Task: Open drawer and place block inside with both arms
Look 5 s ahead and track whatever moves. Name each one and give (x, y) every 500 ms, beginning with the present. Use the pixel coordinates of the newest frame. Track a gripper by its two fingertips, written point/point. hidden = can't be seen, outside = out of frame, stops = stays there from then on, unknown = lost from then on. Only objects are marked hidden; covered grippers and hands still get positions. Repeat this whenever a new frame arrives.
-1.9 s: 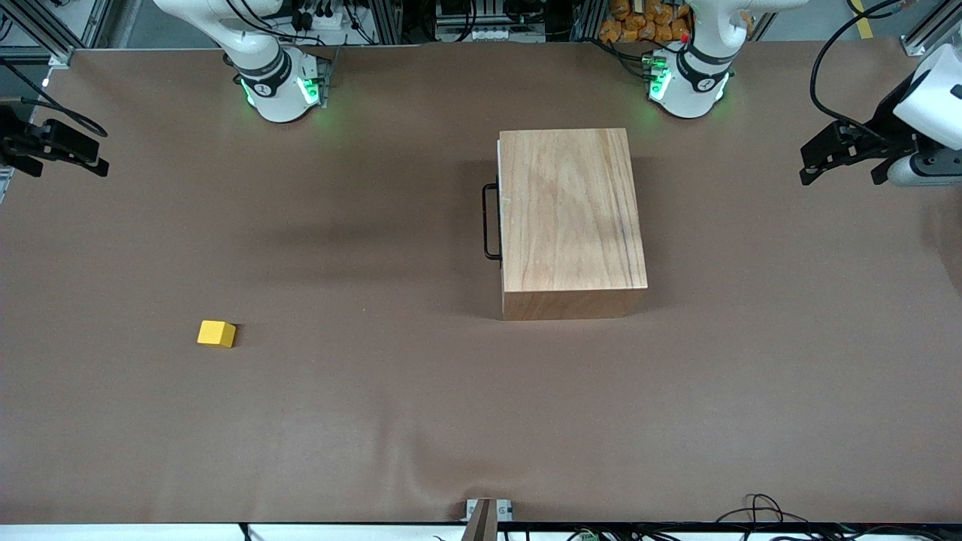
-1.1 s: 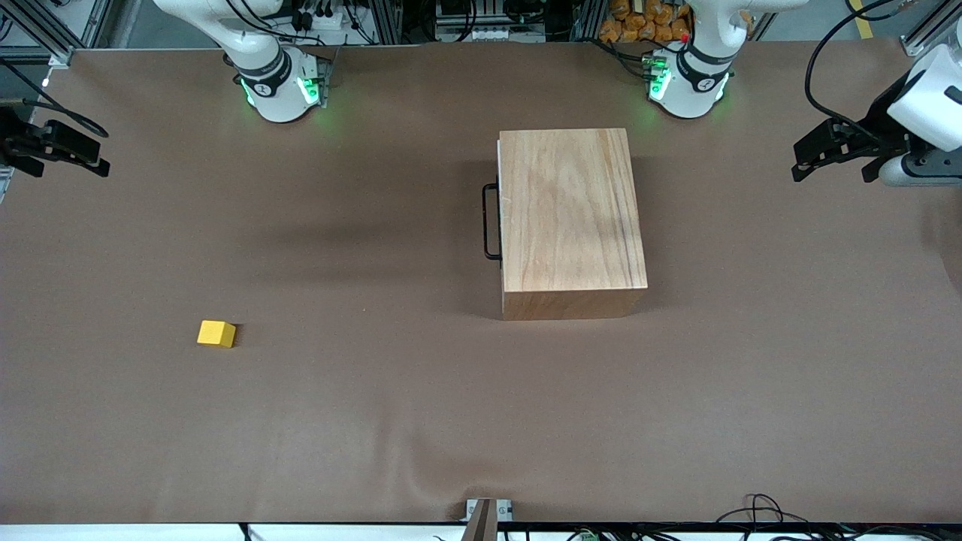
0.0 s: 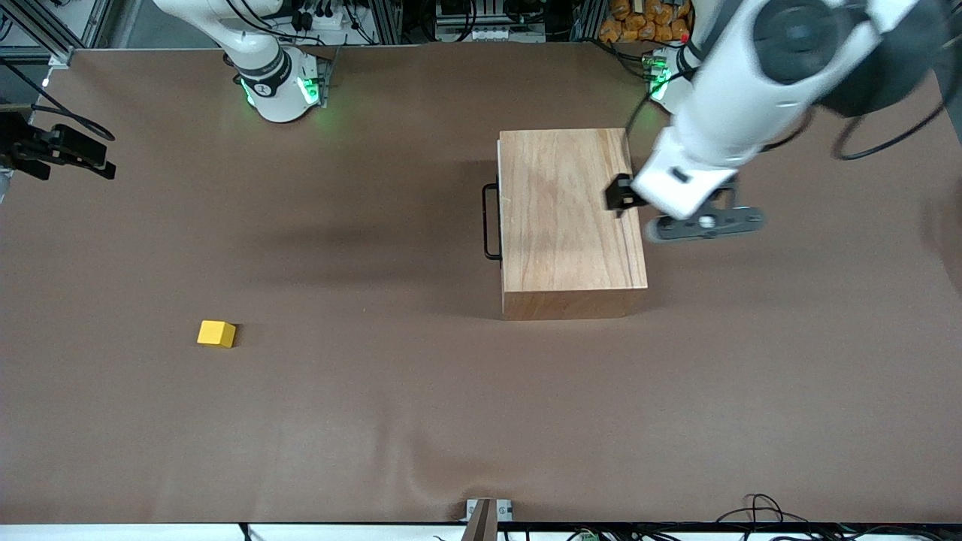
wooden drawer with black handle: (559, 222) (559, 222) (559, 222) (559, 222) (559, 222) (559, 222) (559, 222) (553, 222) (542, 222) (529, 222) (515, 222)
robot's left gripper: (613, 212)/(671, 206) (486, 203)/(537, 199) (428, 212)/(474, 205) (432, 211)/(474, 201) (444, 216)/(483, 204) (449, 221)/(488, 212) (449, 227)/(487, 220) (438, 235)/(478, 230) (428, 236)/(468, 233) (413, 233)/(454, 232) (396, 232)/(438, 233)
robot's right gripper: (52, 174)/(112, 173) (51, 175)/(112, 174) (56, 176)/(115, 180) (66, 183)/(124, 187) (72, 183)/(131, 187) (75, 183)/(134, 186) (75, 186)/(133, 190) (68, 187)/(127, 191) stops

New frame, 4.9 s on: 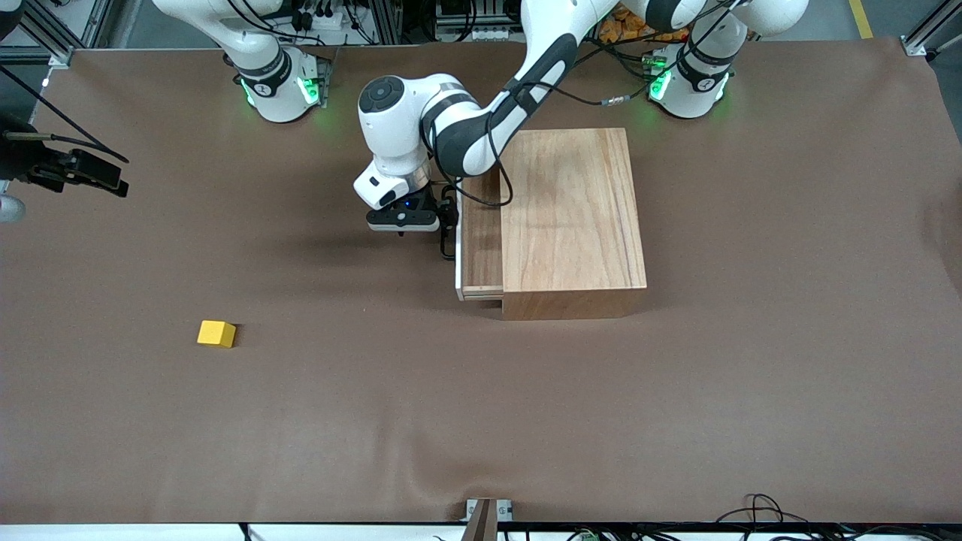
wooden drawer with black handle: (517, 222) (508, 222) (499, 222) (486, 222) (465, 222) (457, 222) stops
robot's left gripper: (401, 232)/(442, 232) (384, 231)/(426, 233) (382, 231)/(424, 234) (370, 227)/(412, 232) (347, 216)/(390, 224) (333, 208)/(377, 218) (360, 193)/(412, 200) (550, 167)/(614, 157) (757, 167)/(826, 157) (821, 176)/(888, 165) (910, 160)/outside
robot's right gripper: (66, 187)/(125, 191) (63, 187)/(123, 191) (61, 186)/(120, 191) (36, 185)/(95, 189) (32, 186)/(91, 189) (59, 232)/(115, 231) (104, 283)/(153, 279) (133, 314)/(178, 311) (153, 329)/(194, 325) (179, 336)/(217, 335) (201, 335)/(238, 337)

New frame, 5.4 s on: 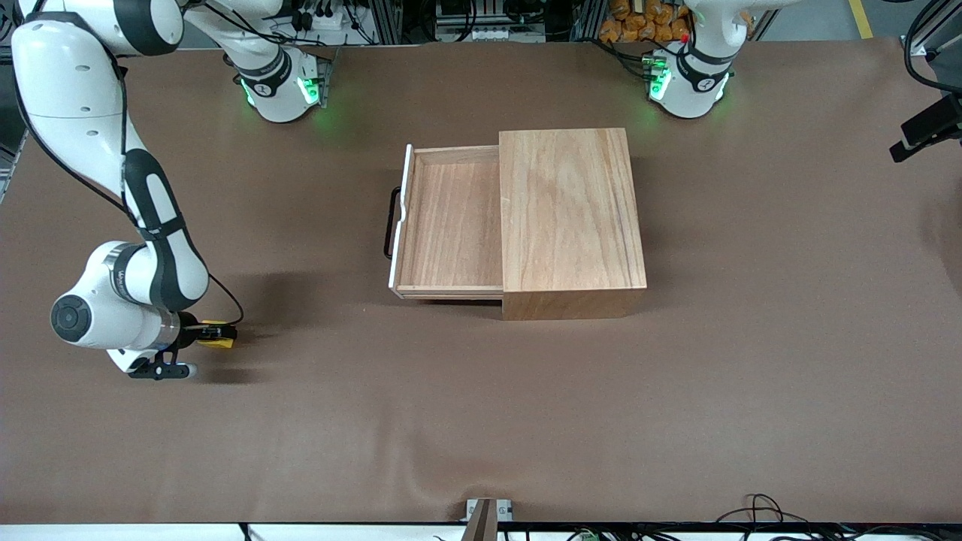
yellow block: (216, 334) (211, 326) (200, 301) (230, 268) (351, 244) (419, 230) (445, 227) stops
robot's left gripper: (898, 156)/outside (853, 150)/(918, 145) (837, 147)/(901, 144) (832, 150)/(896, 147) (827, 148)/(891, 144) (832, 137)/(896, 132) (833, 134)/(898, 129) (829, 135)/(893, 131) (836, 133)/(901, 129) (835, 149)/(900, 144) (831, 149)/(896, 145)
robot's right gripper: (203, 334)/(232, 334) (205, 326)/(226, 324) (195, 300)/(219, 296) (225, 268)/(249, 263) (341, 243)/(367, 239) (406, 228)/(432, 225) (432, 226)/(457, 223) (431, 225)/(467, 222) (414, 233)/(458, 231) (330, 255)/(376, 261) (209, 270)/(259, 274)

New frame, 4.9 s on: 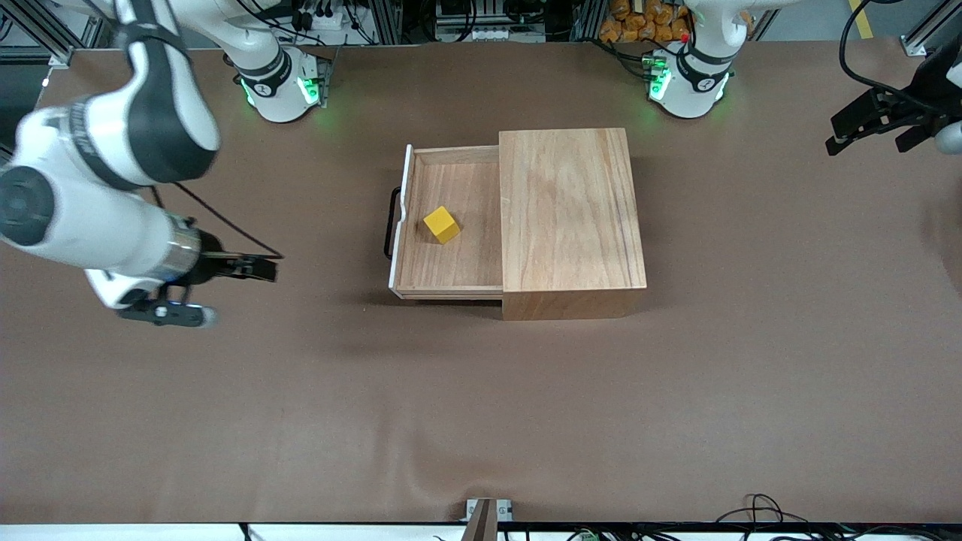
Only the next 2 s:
robot's right gripper: (223, 270)/(272, 275) (138, 228)/(190, 234) (95, 178)/(150, 180) (68, 176)/(128, 175) (66, 182)/(127, 181)

